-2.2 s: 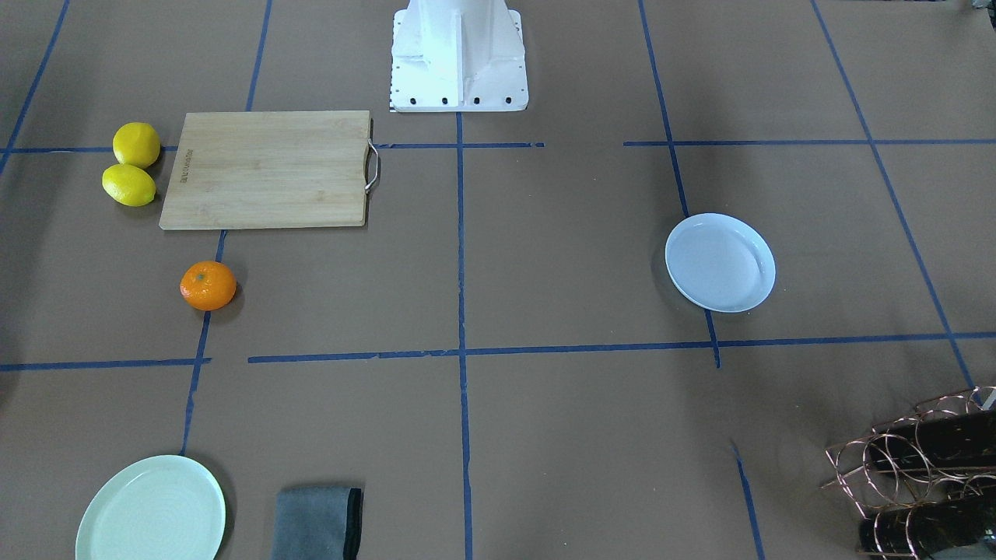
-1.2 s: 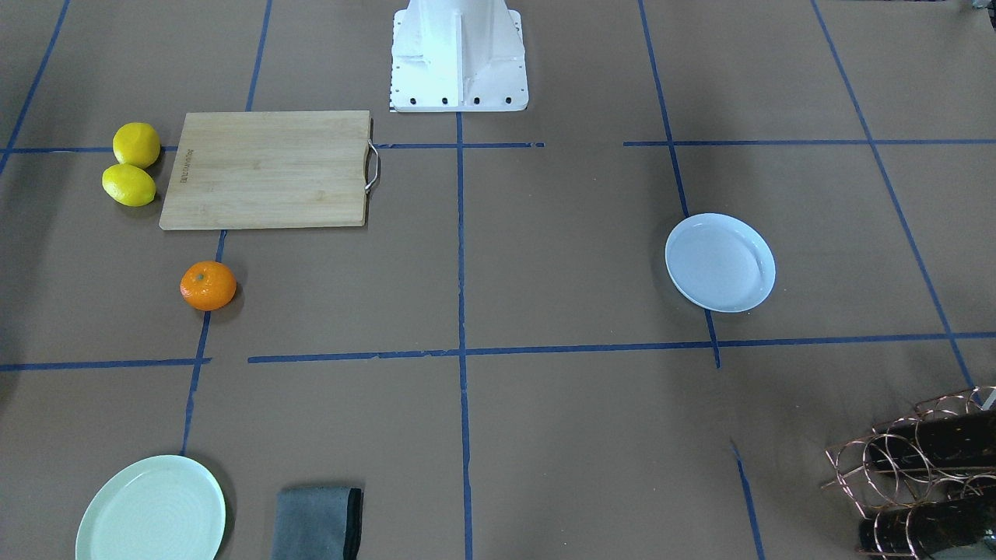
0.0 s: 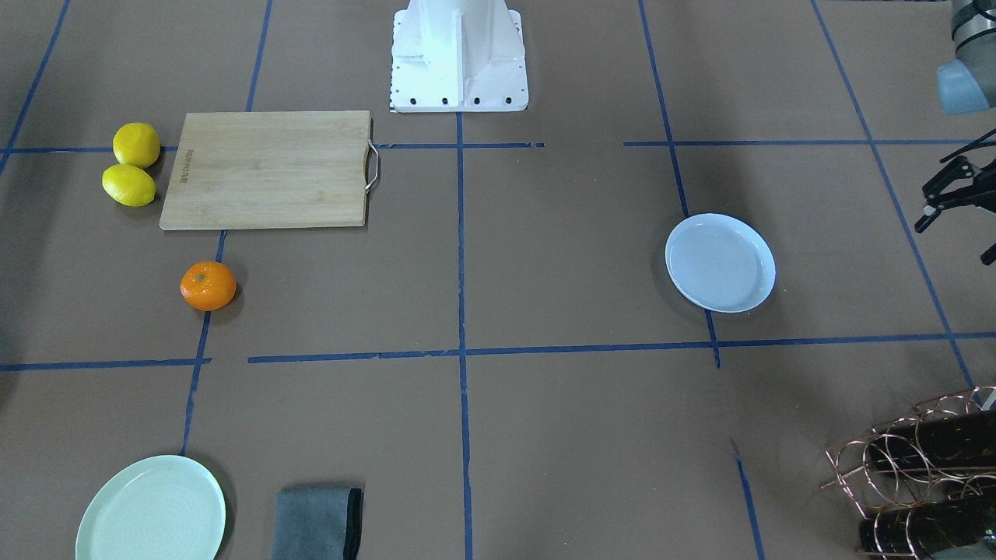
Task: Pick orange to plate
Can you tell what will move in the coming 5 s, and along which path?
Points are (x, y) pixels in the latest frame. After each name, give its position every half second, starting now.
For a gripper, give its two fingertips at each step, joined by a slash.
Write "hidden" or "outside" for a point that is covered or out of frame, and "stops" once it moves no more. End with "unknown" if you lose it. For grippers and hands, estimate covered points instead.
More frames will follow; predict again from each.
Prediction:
pale blue plate: (719, 261) (719, 261) (719, 261) (719, 261) (719, 261) (719, 261) (685, 263) (642, 266) (571, 271) (467, 279) (456, 283)
robot's left gripper: (981, 262)/(919, 232) (856, 277)/(810, 263) (809, 275)/(773, 266) (787, 273)/(761, 267) (780, 272)/(761, 268) (773, 274)/(759, 271) (763, 274)/(762, 274) (730, 261)/(729, 261) (621, 282)/(620, 281) (515, 289)/(513, 289) (507, 291)/(504, 291)

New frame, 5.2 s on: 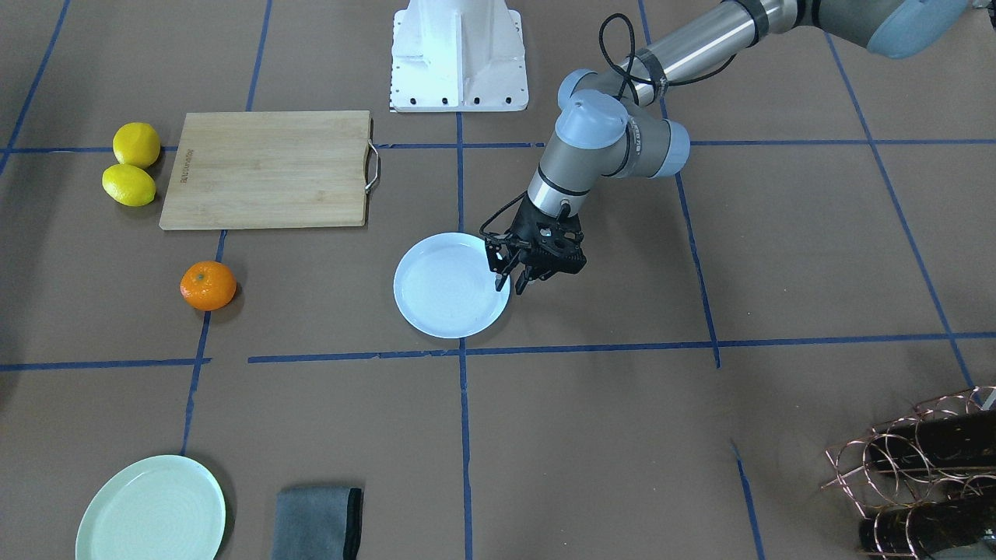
orange: (209, 285) (209, 285) (209, 285) (209, 285) (209, 285) (209, 285) (209, 285) (209, 285) (221, 286) (241, 289) (267, 291)
robot's left gripper: (512, 292)/(499, 289) (562, 283)/(509, 271) (758, 270)/(692, 250) outside/(939, 230) outside outside stops
robot's right gripper: outside outside outside outside (24, 246)/outside (172, 268)/(105, 286) (223, 270)/(160, 283) (234, 275)/(173, 287) (237, 282)/(177, 293) (240, 282)/(184, 293) (306, 288)/(256, 297)

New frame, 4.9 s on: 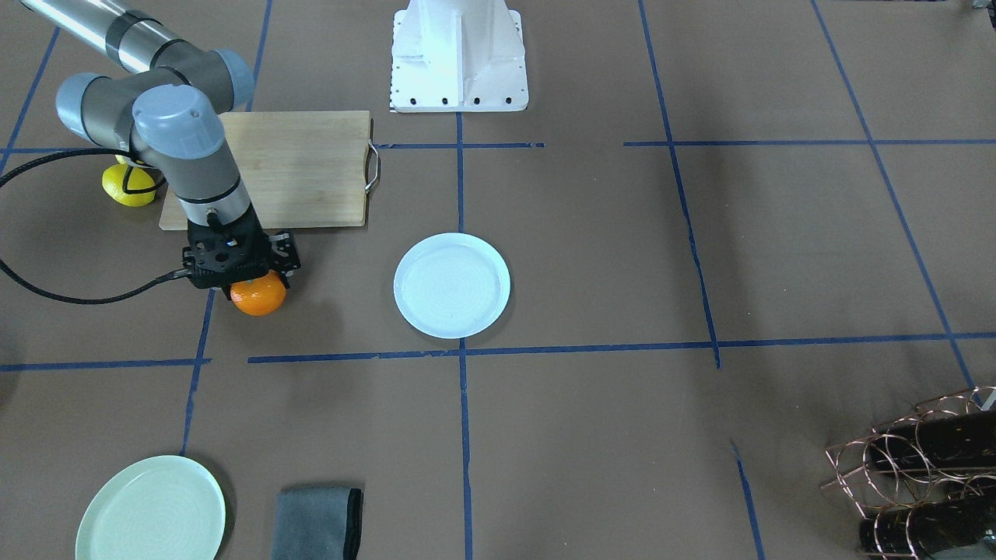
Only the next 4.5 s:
orange: (258, 291) (323, 290) (388, 289) (453, 288) stops
robot's right gripper: (290, 287)/(240, 297) (423, 302)/(374, 305) (474, 295)/(428, 295) (481, 288)/(428, 287) (478, 292)/(419, 294) (291, 317)/(216, 335) outside outside outside outside

